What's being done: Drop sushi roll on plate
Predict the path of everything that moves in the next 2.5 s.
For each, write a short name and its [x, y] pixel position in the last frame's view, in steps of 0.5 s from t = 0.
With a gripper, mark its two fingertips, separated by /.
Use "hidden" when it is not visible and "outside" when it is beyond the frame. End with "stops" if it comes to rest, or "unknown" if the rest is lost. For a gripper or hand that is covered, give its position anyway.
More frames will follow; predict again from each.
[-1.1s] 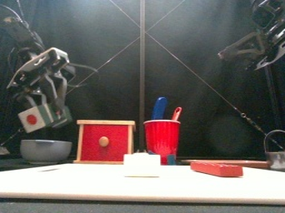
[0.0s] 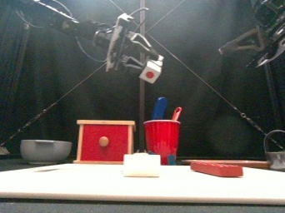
toy sushi roll: [151, 71] [189, 84] [203, 104] [220, 122] [225, 145] [230, 156]
left gripper: [145, 68]/[161, 60] [181, 82]/[197, 79] [196, 102]/[211, 101] [212, 118]/[228, 116] [214, 132]/[233, 125] [206, 129]/[228, 123]
right gripper: [220, 51]/[247, 66] [223, 51]/[250, 66] [226, 50]/[252, 65] [228, 52]/[253, 66] stops

